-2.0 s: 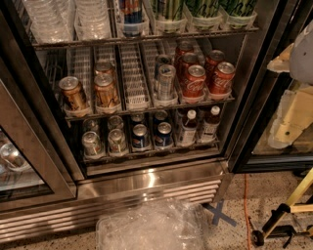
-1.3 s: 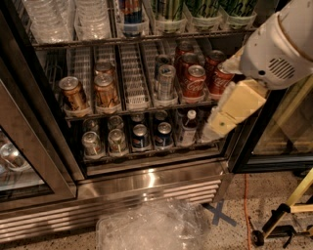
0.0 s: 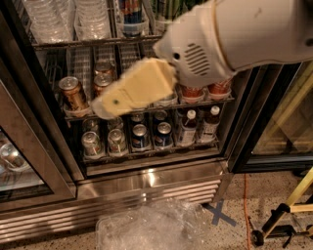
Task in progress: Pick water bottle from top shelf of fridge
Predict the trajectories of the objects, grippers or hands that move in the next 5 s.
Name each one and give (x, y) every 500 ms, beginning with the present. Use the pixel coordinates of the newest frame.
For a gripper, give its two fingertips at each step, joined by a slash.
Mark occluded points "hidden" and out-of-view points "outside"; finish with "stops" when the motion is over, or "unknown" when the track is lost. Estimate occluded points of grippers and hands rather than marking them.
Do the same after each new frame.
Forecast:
robot gripper with yellow fingers: (95, 111)/(139, 61) (24, 83)/(81, 49) (0, 71)/(46, 42) (0, 77)/(29, 48) (0, 105)/(20, 76) (0, 98)/(21, 68) (0, 94)/(42, 67) (0, 93)/(72, 70) (0, 95)/(100, 73) (0, 66)/(96, 52) (0, 53)/(98, 43)

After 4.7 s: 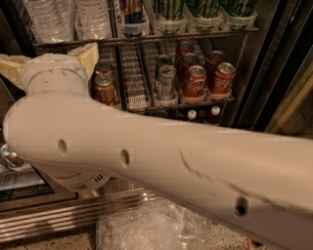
robot gripper with yellow fingers: (0, 57)/(94, 45) (1, 52)/(100, 42) (4, 43)/(102, 35) (18, 28)/(99, 20) (21, 19)/(89, 12) (11, 17)/(79, 12) (1, 16)/(68, 12) (5, 18)/(66, 14) (10, 18)/(64, 15) (16, 19)/(65, 15) (21, 18)/(66, 14)

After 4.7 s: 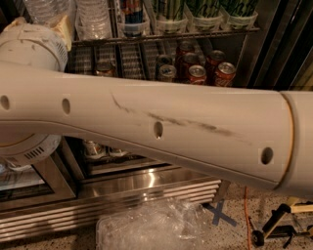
robot gripper with yellow fingers: (19, 19)/(66, 16) (22, 17)/(66, 14) (19, 9)/(65, 5) (18, 3)/(64, 1) (18, 1)/(62, 0) (18, 0)/(61, 0) (18, 0)/(59, 0) (17, 0)/(58, 0) (14, 0)/(57, 0) (12, 0)/(56, 0) outside

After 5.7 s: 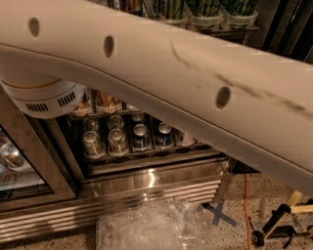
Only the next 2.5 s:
clear plastic water bottle: hidden hidden hidden (37, 38) (45, 52) (51, 62)
robot gripper with yellow fingers: outside outside outside (16, 60)/(60, 56) (22, 72)/(69, 70) (26, 80)/(74, 79)

